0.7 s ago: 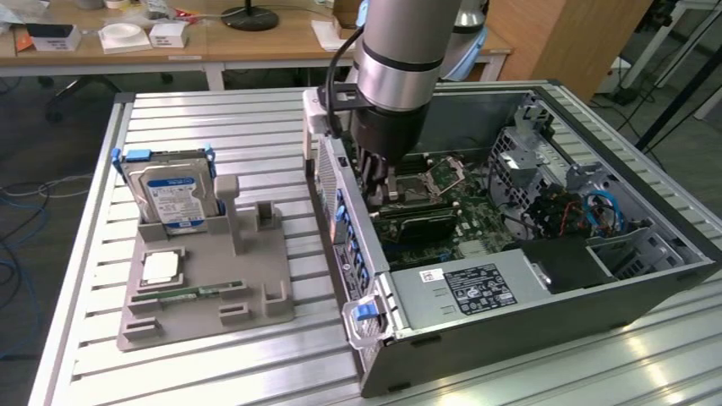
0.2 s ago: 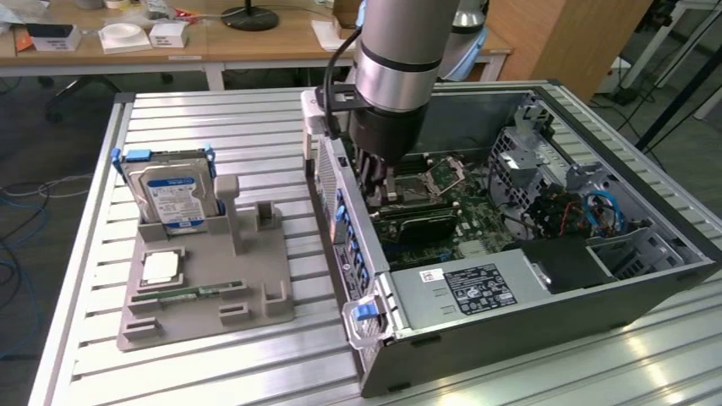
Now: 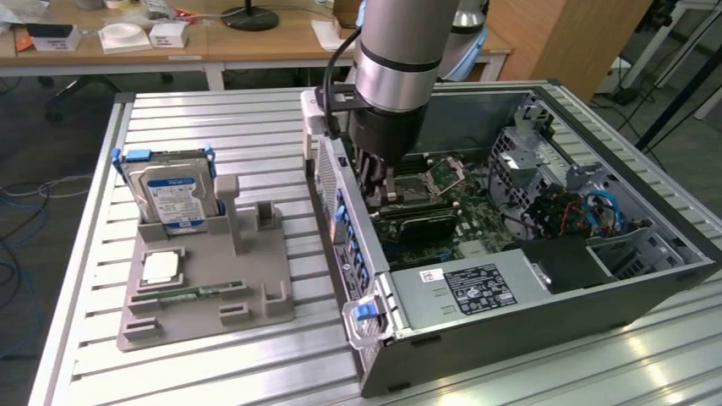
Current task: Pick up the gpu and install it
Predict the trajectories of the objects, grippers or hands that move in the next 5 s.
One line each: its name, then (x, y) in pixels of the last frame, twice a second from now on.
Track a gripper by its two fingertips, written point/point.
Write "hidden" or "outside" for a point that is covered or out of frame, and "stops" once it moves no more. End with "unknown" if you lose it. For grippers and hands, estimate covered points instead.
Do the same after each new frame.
gripper: (364, 208)/(364, 208) (363, 207)/(363, 207) (363, 204)/(363, 205) (363, 205)/(364, 205) (363, 206)/(364, 206) (363, 208)/(364, 208) (363, 206)/(363, 207) (365, 205)/(365, 205) (375, 205)/(375, 206) (386, 206)/(386, 206) (393, 209)/(393, 209)

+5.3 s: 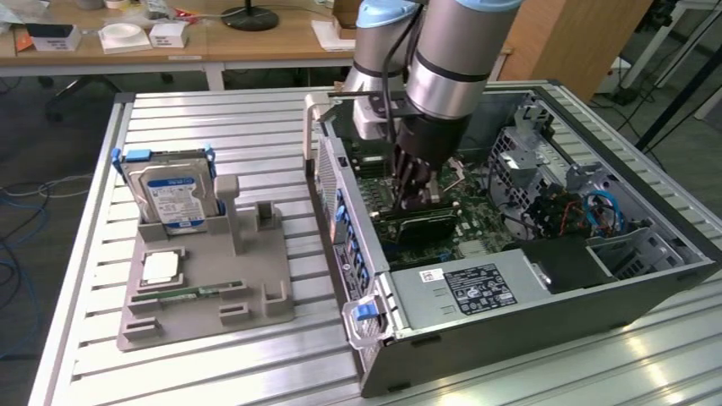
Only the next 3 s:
gripper: (397, 211)/(397, 211) (405, 213)/(405, 213) (411, 213)/(412, 214) stops

